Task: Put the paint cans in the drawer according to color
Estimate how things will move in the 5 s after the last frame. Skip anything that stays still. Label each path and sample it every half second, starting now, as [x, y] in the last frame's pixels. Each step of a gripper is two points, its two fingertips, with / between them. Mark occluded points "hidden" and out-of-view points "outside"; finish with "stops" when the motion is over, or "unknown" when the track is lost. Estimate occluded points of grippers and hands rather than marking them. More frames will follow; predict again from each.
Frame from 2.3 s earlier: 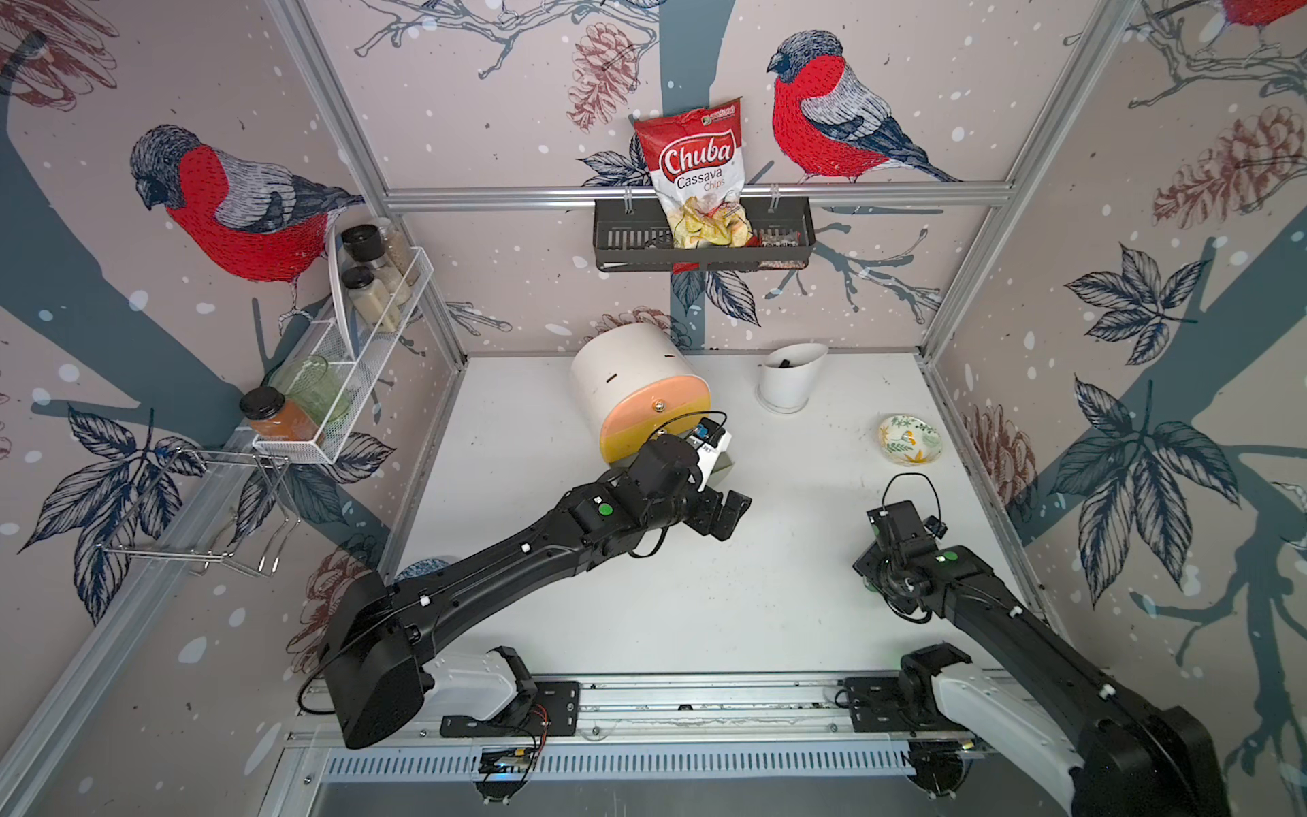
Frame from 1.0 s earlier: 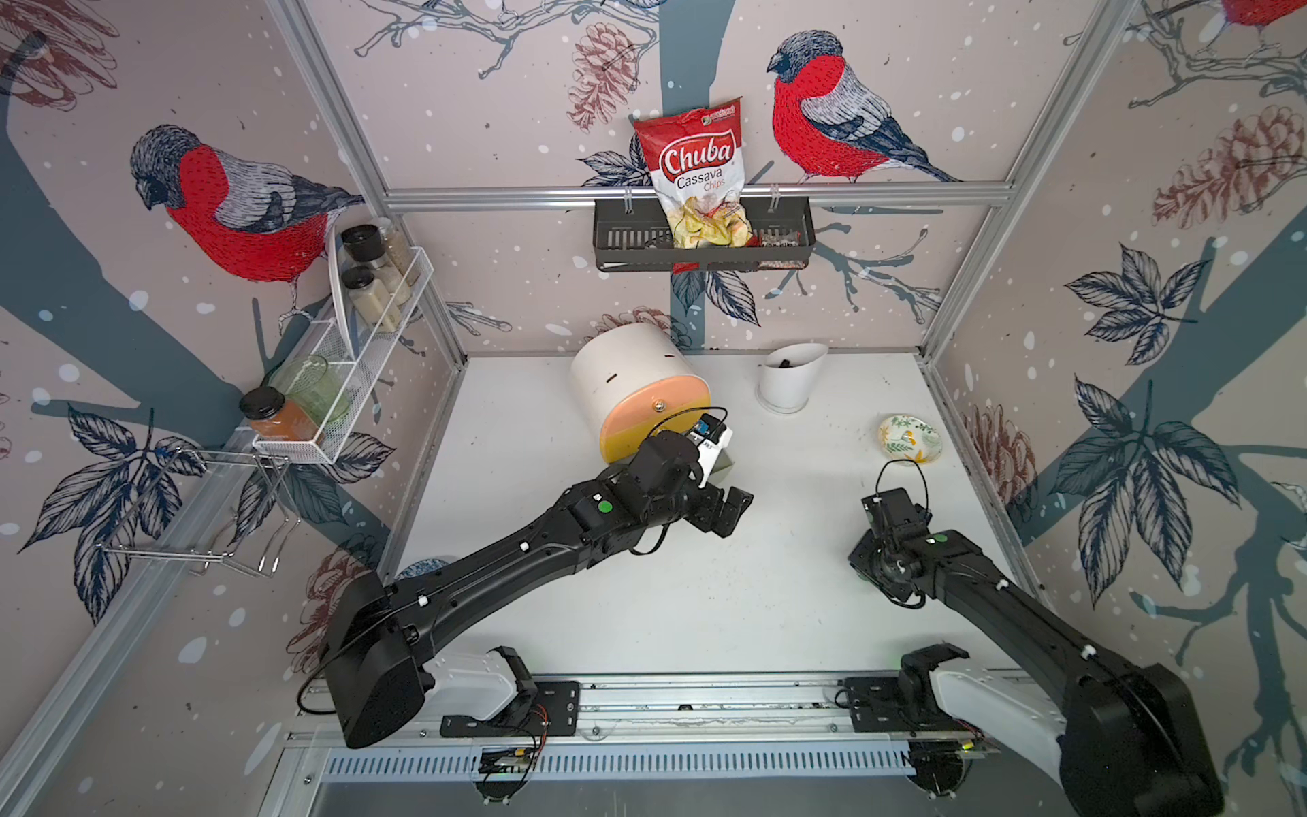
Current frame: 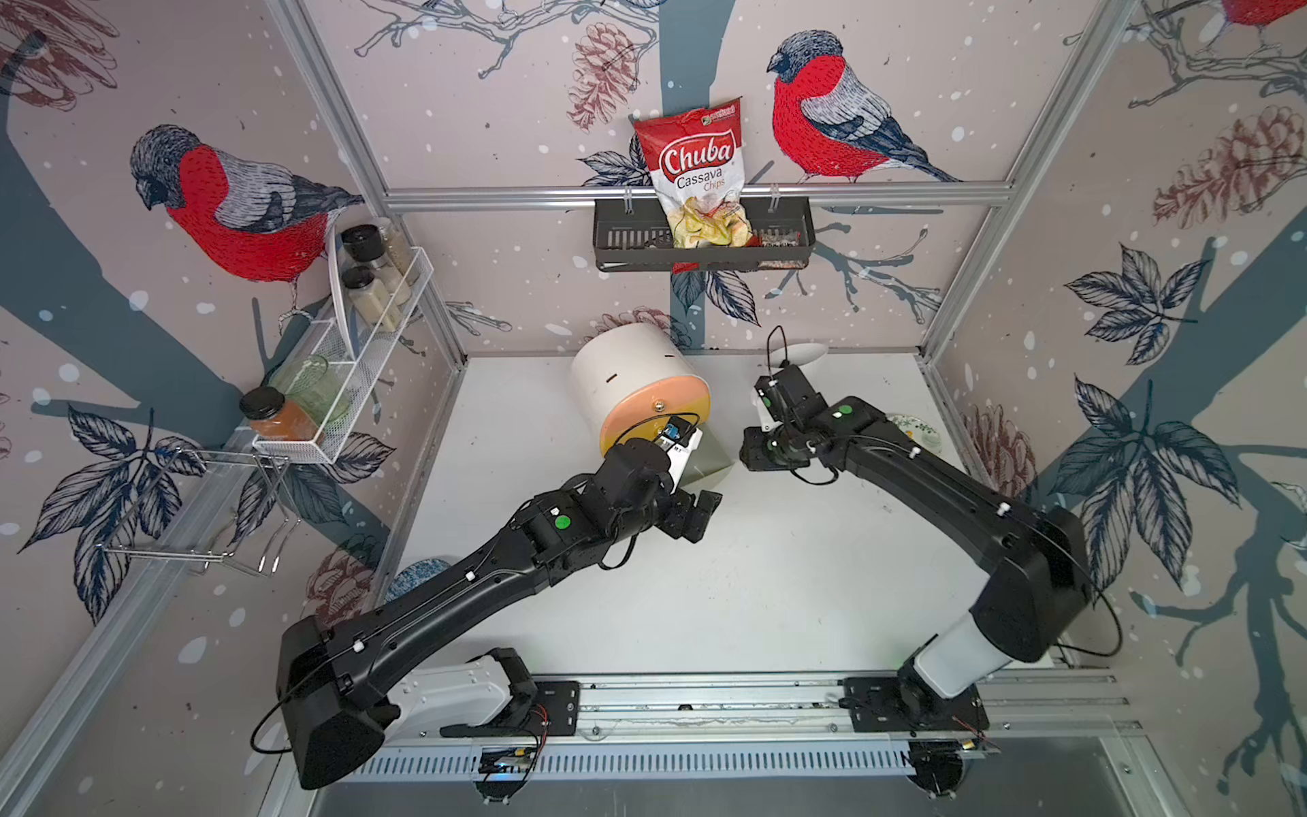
robot's left gripper: [672, 469]/[719, 498] [655, 471]/[704, 499] [648, 471]/[698, 498] [647, 471]/[697, 498] [649, 474]/[699, 501] [649, 477]/[698, 504] [633, 487]/[685, 508] [608, 526]/[659, 534] [592, 535]/[625, 533] [595, 527]/[621, 525] [594, 522]/[615, 520]
robot's right gripper: [742, 456]/[758, 456] [686, 452]/[702, 449] [686, 460]/[701, 456] [684, 466]/[700, 462] [680, 469]/[698, 465] [678, 465]/[698, 462] [681, 446]/[703, 443] [735, 458]/[759, 457] [762, 476]/[785, 477] stops

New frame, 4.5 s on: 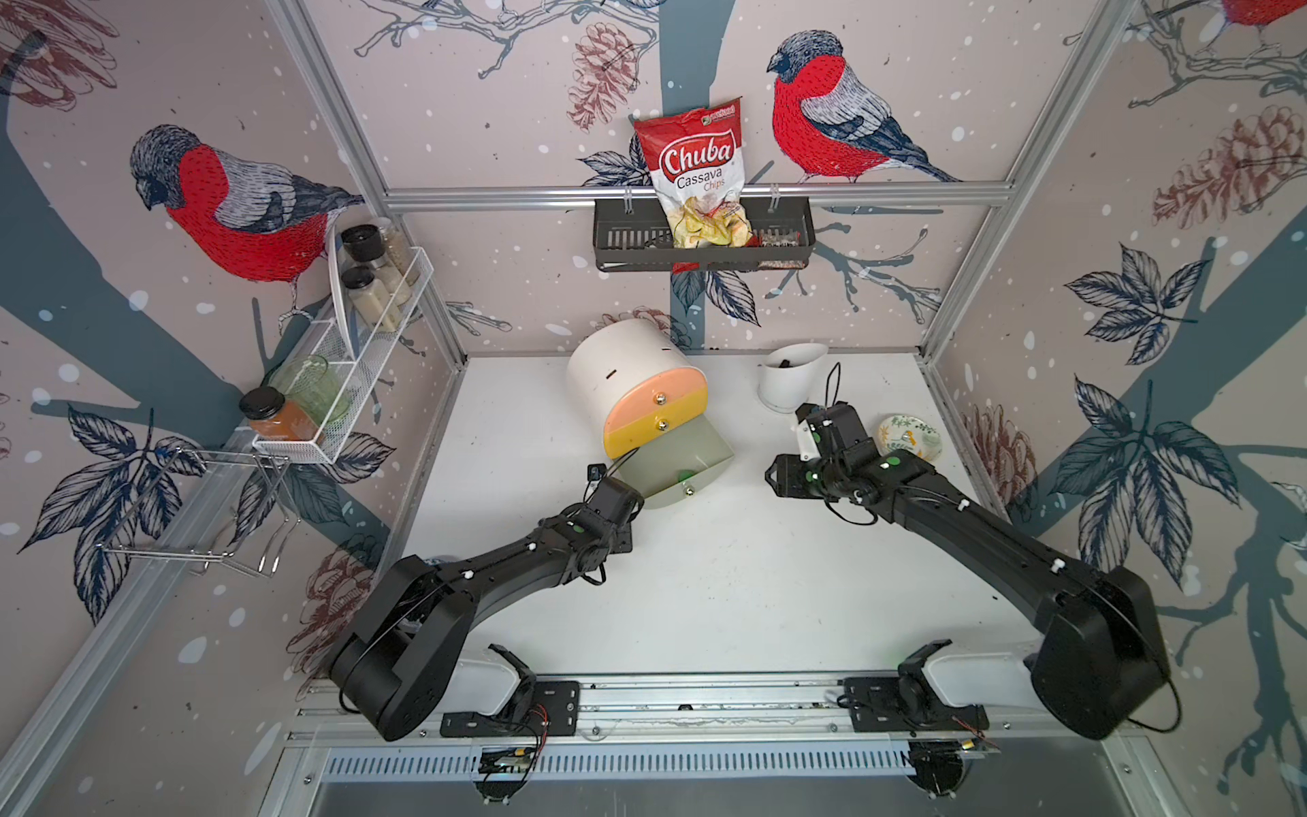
robot's left gripper: [595, 527]/[621, 525] [594, 522]/[615, 520] [598, 512]/[610, 511] [596, 513]/[611, 512] [597, 475]/[614, 473] [637, 450]/[653, 450] [646, 463]/[661, 464] [653, 463]/[668, 464] [650, 454]/[673, 456] [652, 405]/[687, 408] [585, 323]/[634, 328]
robot's right gripper: [766, 476]/[789, 478] [768, 476]/[791, 477] [769, 476]/[791, 477] [770, 475]/[793, 477] [774, 473]/[796, 475] [774, 473]/[797, 475] [775, 474]/[797, 477] [776, 479]/[798, 481] [776, 479]/[798, 481] [756, 489]/[777, 491] [711, 499]/[729, 498]

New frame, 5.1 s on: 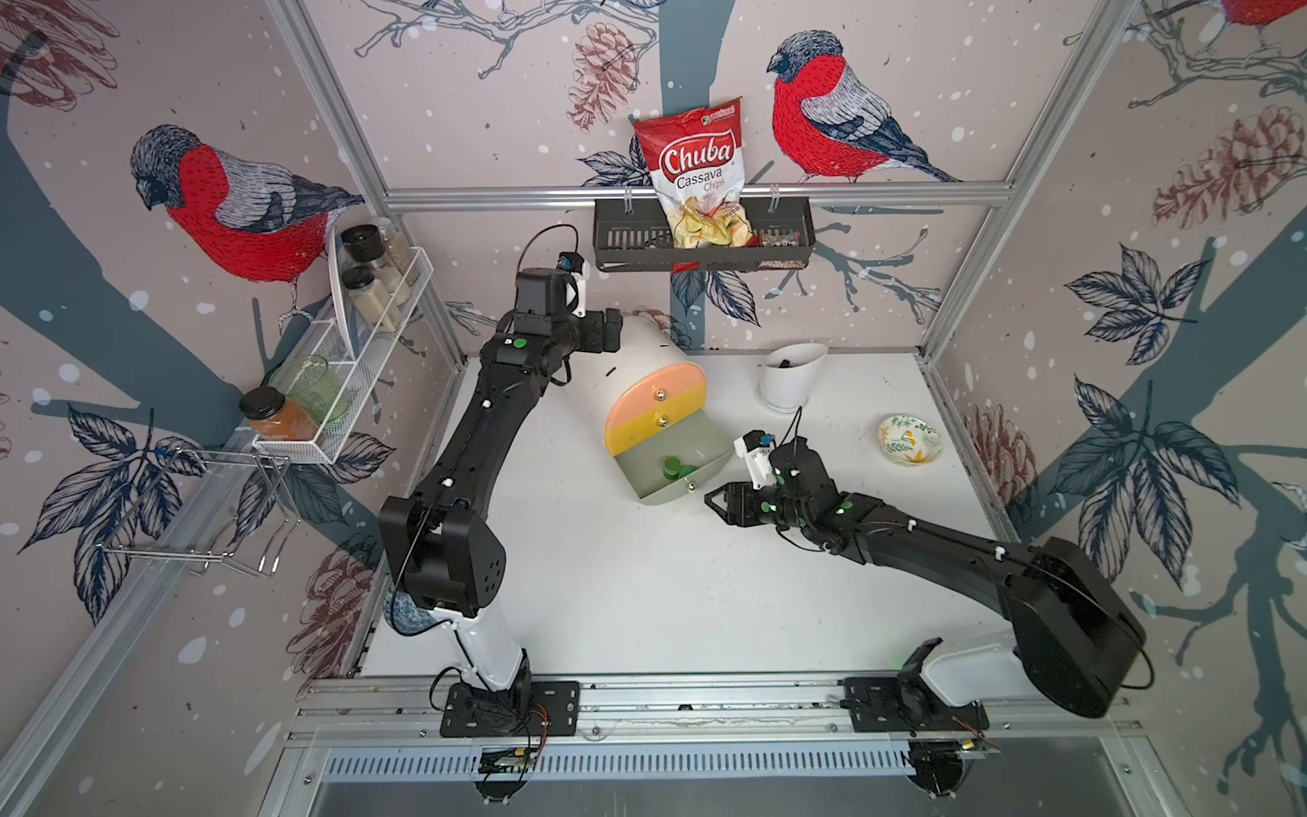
robot's left gripper: [575, 316]/[623, 320] [583, 311]/[624, 320] [590, 317]/[629, 327] [596, 327]/[633, 337] [606, 332]/[642, 345] [614, 339]/[650, 352] [612, 344]/[650, 354] [608, 348]/[647, 358] [602, 345]/[643, 352] [586, 330]/[629, 334] [536, 375]/[589, 375]
robot's right gripper: [706, 499]/[725, 497] [694, 497]/[711, 495] [681, 492]/[698, 491] [682, 485]/[699, 483] [680, 474]/[697, 472] [678, 469]/[694, 468] [675, 466]/[692, 466] [673, 463]/[690, 463] [663, 460]/[680, 461] [660, 454]/[677, 454] [713, 436]/[739, 434]

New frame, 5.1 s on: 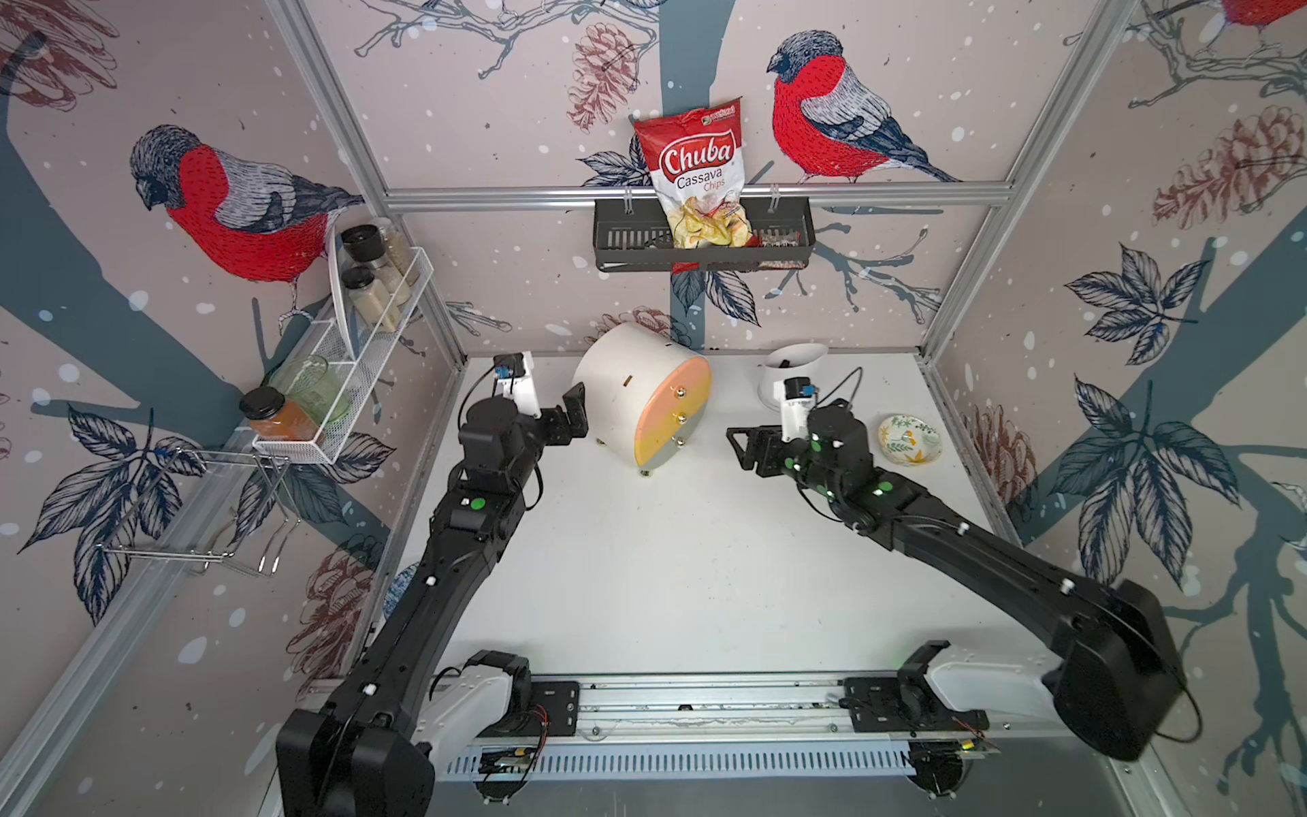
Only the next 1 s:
robot's left gripper: [528, 388]/[581, 386] [486, 498]/[535, 481] [480, 484]/[530, 468]
robot's right gripper: [729, 432]/[759, 430] [845, 465]/[895, 474] [881, 458]/[931, 473]

